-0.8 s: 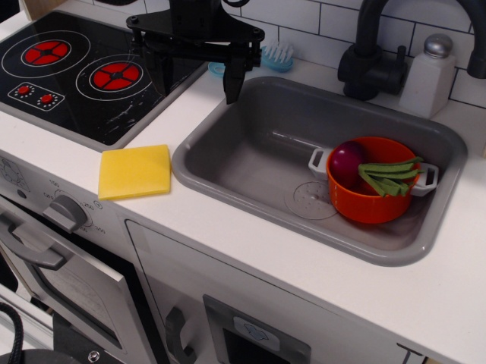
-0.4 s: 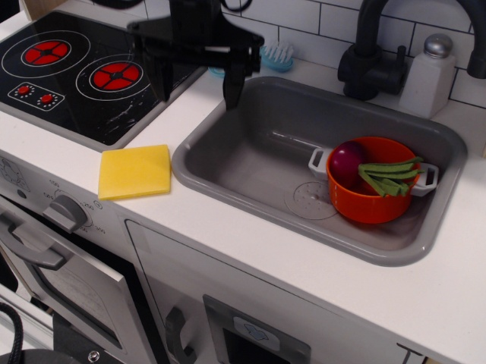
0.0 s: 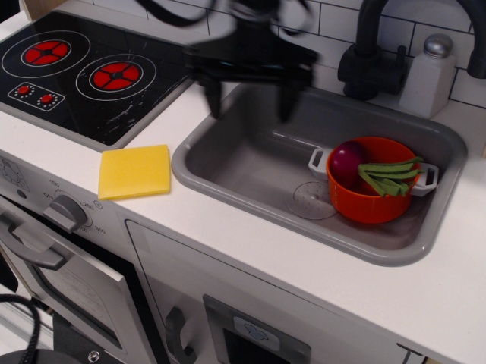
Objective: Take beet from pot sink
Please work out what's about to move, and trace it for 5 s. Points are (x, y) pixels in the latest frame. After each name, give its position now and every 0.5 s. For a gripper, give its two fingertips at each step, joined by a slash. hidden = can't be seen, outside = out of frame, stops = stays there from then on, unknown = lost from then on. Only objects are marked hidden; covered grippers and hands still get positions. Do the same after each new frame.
purple beet with green leaves: (369, 168) (369, 168) (369, 168) (369, 168) (368, 169) (367, 169) (346, 158) (300, 137) (254, 115) (236, 153) (238, 162)
black robot gripper: (215, 118)/(285, 122) (272, 139)/(337, 135) (329, 160)/(389, 148) (356, 174)/(411, 157) (367, 177)/(405, 160) (378, 177)/(398, 163) (362, 165)/(375, 156) (315, 143)/(327, 134) (268, 121)/(279, 113) (246, 157)/(258, 149) (245, 163)/(259, 155)

